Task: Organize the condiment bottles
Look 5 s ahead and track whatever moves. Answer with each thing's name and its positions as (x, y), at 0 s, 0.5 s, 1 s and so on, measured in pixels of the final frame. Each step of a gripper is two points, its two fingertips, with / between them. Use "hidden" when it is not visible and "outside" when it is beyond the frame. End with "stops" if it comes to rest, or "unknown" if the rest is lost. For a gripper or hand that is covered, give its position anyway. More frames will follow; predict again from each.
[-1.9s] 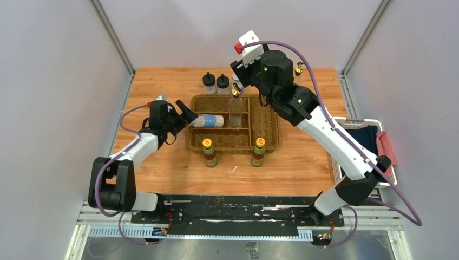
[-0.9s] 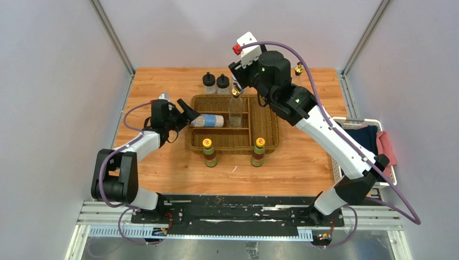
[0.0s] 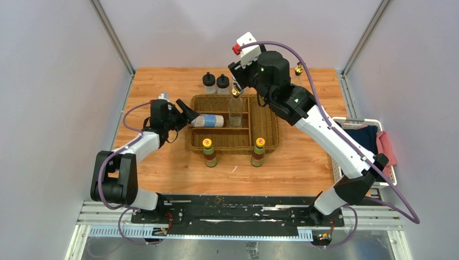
robot's left gripper: (189, 122)/(198, 114) (189, 122)/(198, 114) (190, 123)/(198, 116) (193, 120)/(197, 117) (193, 119)/(196, 117) (195, 116)/(197, 114) (180, 99)/(189, 93) (162, 90)/(176, 80) (155, 81)/(169, 70) (154, 76)/(166, 65) (154, 74)/(166, 63)
robot's right gripper: (239, 69)/(254, 58) (239, 69)/(255, 58) (239, 70)/(254, 59) (239, 70)/(255, 59) (238, 71)/(254, 60) (238, 72)/(253, 61) (223, 81)/(236, 64) (206, 107)/(213, 90) (203, 116)/(207, 101) (204, 123)/(207, 109) (206, 125)/(209, 112)

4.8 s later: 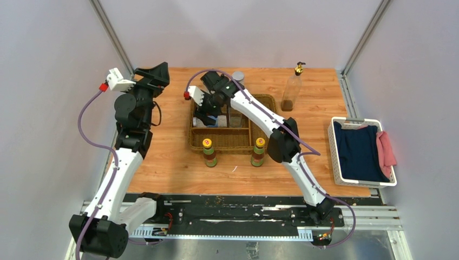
robot's left gripper: (154, 74)/(165, 62) (156, 76)/(167, 65) (157, 78)/(168, 67) (157, 78)/(168, 68) (157, 80)/(168, 69) (158, 82)/(169, 71) (158, 85)/(168, 74) (160, 92)/(171, 80) (163, 98)/(173, 86) (165, 102)/(174, 89) (171, 108)/(182, 95)
robot's right gripper: (205, 125)/(209, 112) (206, 125)/(209, 113) (206, 126)/(209, 115) (206, 125)/(209, 114) (207, 125)/(210, 115) (207, 115)/(207, 115) (207, 115)/(207, 114) (209, 113)/(209, 113) (208, 105)/(208, 105) (207, 101)/(208, 98) (210, 59)/(221, 47)

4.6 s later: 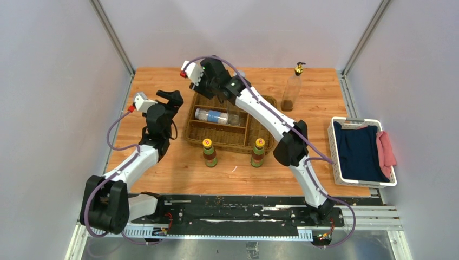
robot's left gripper: (167, 104)/(177, 91) (175, 109)/(185, 97) (184, 110)/(196, 97) (182, 122)/(196, 111) (181, 136)/(194, 126) (189, 140)/(195, 136) (195, 144)/(200, 141) (190, 144)/(203, 138) (186, 130)/(201, 124) (186, 127)/(201, 121) (186, 117)/(202, 111)
robot's right gripper: (202, 91)/(206, 84) (218, 59)/(230, 47) (230, 67)/(246, 55) (240, 79)/(257, 69) (240, 79)/(258, 71) (240, 83)/(258, 75) (244, 83)/(262, 76) (244, 89)/(263, 81) (241, 91)/(263, 83) (242, 90)/(265, 83) (235, 98)/(255, 90)

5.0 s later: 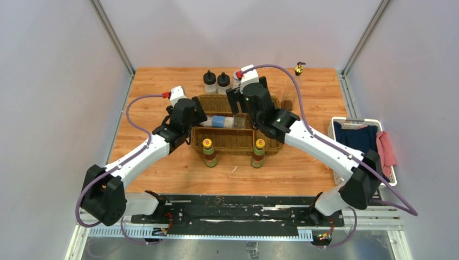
empty glass bottle with gold spout: (240, 110) (240, 110) (243, 109) (244, 109) (245, 108) (245, 107) (246, 105) (248, 103) (250, 101) (255, 96) (266, 91)
robot's left gripper: (186, 116)/(202, 110) (187, 111)/(203, 106) (187, 110)/(203, 105) (187, 111)/(203, 106) (190, 114)/(205, 108) (193, 120)/(208, 115) stops
robot's right gripper: (234, 98)/(255, 91) (231, 99)/(249, 92) (240, 94)/(241, 93) (241, 93)/(241, 93) (243, 90)/(246, 90) (244, 88)/(261, 84) (240, 80)/(258, 77) (241, 80)/(247, 78) (242, 74)/(248, 73) (248, 72)/(254, 71) (263, 67)/(270, 66)

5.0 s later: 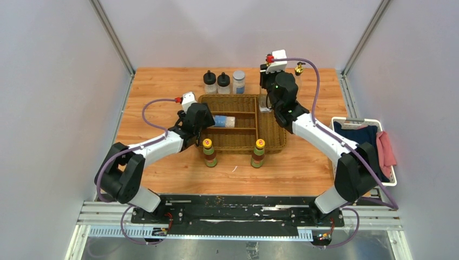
robot's left gripper: (195, 121)/(210, 116) (196, 122)/(211, 117) (197, 120)/(212, 114) (193, 119)/(207, 113) (192, 118)/(206, 111) (192, 116)/(206, 109) stops
robot's right gripper: (263, 67)/(270, 66) (271, 68)/(278, 68) (265, 73)/(271, 72) (262, 73)/(268, 72) (257, 73)/(263, 72) (252, 73)/(258, 72) (257, 71)/(263, 71) (263, 71)/(269, 70) (262, 71)/(269, 70) (262, 67)/(273, 66) (265, 64)/(278, 63)

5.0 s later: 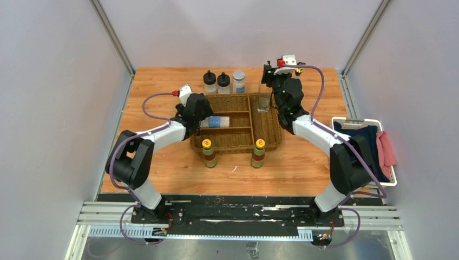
robot's left gripper: (193, 114)/(208, 107) (193, 111)/(208, 104) (193, 111)/(207, 104) (191, 112)/(206, 104) (192, 116)/(205, 108) (194, 123)/(207, 115) (192, 121)/(205, 112) (182, 111)/(195, 102) (175, 108)/(186, 98) (173, 104)/(183, 94) (173, 102)/(183, 92)
robot's right gripper: (265, 65)/(278, 63) (268, 62)/(283, 61) (267, 63)/(283, 60) (243, 65)/(259, 58) (228, 92)/(241, 86) (225, 94)/(234, 91) (222, 110)/(231, 104) (212, 113)/(219, 104) (211, 127)/(219, 112) (207, 130)/(213, 115) (204, 128)/(209, 113)

